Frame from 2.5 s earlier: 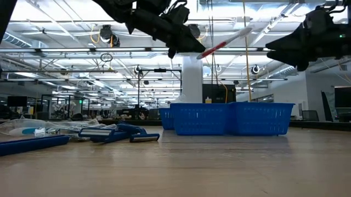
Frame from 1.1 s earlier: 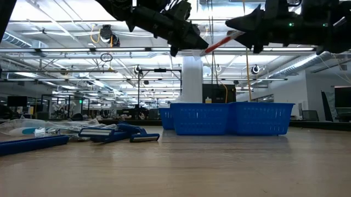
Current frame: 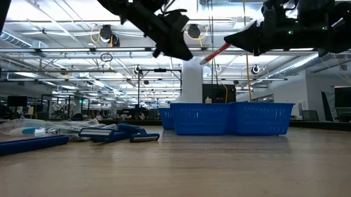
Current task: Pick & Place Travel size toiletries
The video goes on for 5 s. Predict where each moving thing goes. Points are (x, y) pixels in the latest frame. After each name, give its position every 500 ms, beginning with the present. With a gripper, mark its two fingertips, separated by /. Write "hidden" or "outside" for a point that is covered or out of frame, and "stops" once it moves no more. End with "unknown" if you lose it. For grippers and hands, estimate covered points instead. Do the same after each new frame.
red wrapped toothbrush: (228, 45) (230, 64) (248, 73) (253, 81) (248, 89) (242, 93) (234, 102) (228, 111) (228, 111) hidden hidden
robot's left gripper: (190, 58)/(192, 57) (160, 50)/(167, 47) (144, 62)/(150, 62) (145, 62)/(150, 62) (145, 62)/(150, 62) (145, 62)/(150, 62) (144, 62)/(150, 62) (144, 62)/(149, 62) (144, 62)/(149, 63) (139, 65)/(144, 66) (90, 94)/(96, 96)
robot's right gripper: (227, 42)/(227, 42) (224, 54)/(224, 54) (245, 63)/(245, 63) (256, 80)/(256, 80) (246, 90)/(246, 89) (225, 80)/(229, 80) (219, 84)/(224, 82) (219, 88)/(224, 86) (224, 103)/(228, 101) (221, 96)/(224, 96) (224, 55)/(226, 57)

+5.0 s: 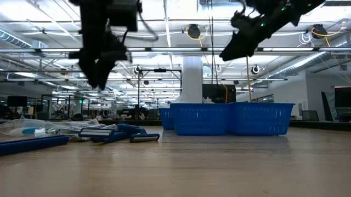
blue wrapped toothbrush: (45, 126) (45, 126) (45, 126) (45, 126) (54, 107) (103, 74) (175, 35) (183, 41) (190, 47) (210, 57) (239, 75)
robot's left gripper: (93, 91)/(100, 93) (38, 113)/(47, 117) (25, 110)/(33, 115) (7, 130)/(16, 135) (26, 127)/(28, 128) (128, 51)/(129, 50) (163, 56)/(164, 55) (174, 62)/(175, 62) (174, 62)/(177, 60) (163, 54)/(173, 50) (149, 67)/(160, 67)
robot's right gripper: (224, 57)/(226, 59) (228, 54)/(228, 57) (227, 53)/(227, 56) (226, 51)/(226, 54) (225, 50)/(225, 52) (215, 47)/(216, 50) (195, 31)/(196, 36) (191, 34)/(192, 39) (192, 36)/(192, 36) (211, 49)/(211, 49) (241, 78)/(241, 78)

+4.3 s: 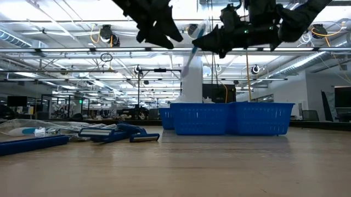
blue wrapped toothbrush: (194, 50) (234, 67) (246, 88) hidden hidden hidden hidden hidden hidden hidden hidden
turquoise wrapped toothbrush: (33, 130) (33, 130) (33, 130) (33, 130) (33, 130) (33, 130) (33, 130) (33, 130) (75, 96) (117, 63) (164, 34)
robot's left gripper: (174, 48)/(182, 41) (149, 65)/(161, 65) (149, 67)/(160, 67) (149, 67)/(160, 67) (111, 78)/(121, 82) (54, 101)/(70, 106) (25, 109)/(46, 114) outside/(15, 139) (2, 133)/(3, 133) (82, 79)/(82, 79) (158, 52)/(158, 52)
robot's right gripper: (198, 46)/(198, 46) (234, 66)/(234, 66) (247, 85)/(247, 85) (240, 81)/(243, 82) (231, 73)/(234, 74) (216, 45)/(215, 47) (216, 44)/(216, 45) (219, 37)/(217, 39) (218, 37)/(217, 39) (217, 38)/(216, 39) (204, 40)/(204, 44)

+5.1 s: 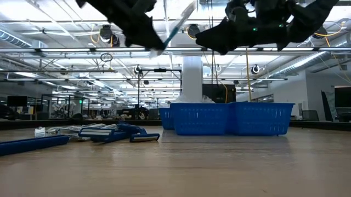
turquoise wrapped toothbrush: (174, 30) (188, 36) (194, 32) (196, 36) (198, 40) (217, 61) (241, 86) (247, 91) (246, 93) hidden hidden
robot's left gripper: (167, 49)/(167, 49) (179, 56)/(180, 56) (185, 54)/(185, 54) (185, 47)/(187, 42) (164, 35)/(169, 27) (137, 54)/(143, 50) (125, 72)/(133, 68) (125, 74)/(133, 70) (125, 74)/(133, 69) (122, 83)/(127, 75) (81, 124)/(90, 121)
robot's right gripper: (200, 39)/(199, 43) (194, 32)/(193, 36) (192, 31)/(192, 32) (192, 34)/(192, 34) (193, 37)/(193, 37) (217, 53)/(217, 53) (240, 82)/(240, 82) (245, 86)/(245, 86) (247, 88)/(248, 89) (241, 83)/(243, 84) (233, 75)/(234, 76)

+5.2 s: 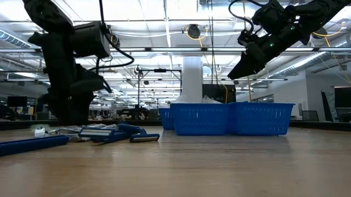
green wrapped toothbrush: (61, 129) (56, 130) (52, 130) (126, 63) (162, 34) (174, 32) (187, 38) (200, 59) (222, 80) (239, 97) hidden
robot's left gripper: (73, 133)/(85, 132) (45, 136)/(58, 138) (60, 137)/(62, 137) (132, 72)/(133, 72) (177, 27)/(178, 26) (185, 28)/(185, 28) (185, 26)/(185, 26) (183, 28)/(185, 24) (164, 51)/(171, 48) (160, 58)/(167, 55) (158, 61)/(165, 59)
robot's right gripper: (232, 74)/(234, 76) (232, 75)/(234, 76) (232, 75)/(234, 76) (223, 63)/(225, 66) (195, 36)/(195, 42) (185, 36)/(184, 43) (183, 34)/(182, 36) (183, 48)/(183, 48) (227, 84)/(227, 84) (245, 99)/(245, 99) (244, 97)/(245, 96)

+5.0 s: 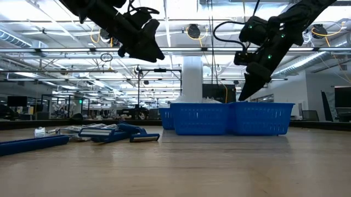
small silver nail clipper: (86, 129) (86, 129) (86, 129) (86, 129) (82, 125) (157, 61) (184, 80) hidden hidden hidden hidden
robot's left gripper: (158, 61)/(165, 59) (120, 96)/(126, 93) (98, 114)/(106, 113) (79, 137)/(88, 140) (83, 127)/(84, 128) (168, 46)/(169, 45) (190, 83)/(191, 82) (190, 91)/(195, 85) (150, 95)/(158, 87) (91, 108)/(99, 107) (77, 128)/(85, 132)
robot's right gripper: (244, 97)/(245, 96) (233, 61)/(234, 63) (228, 59)/(228, 61) (228, 56)/(227, 58) stops

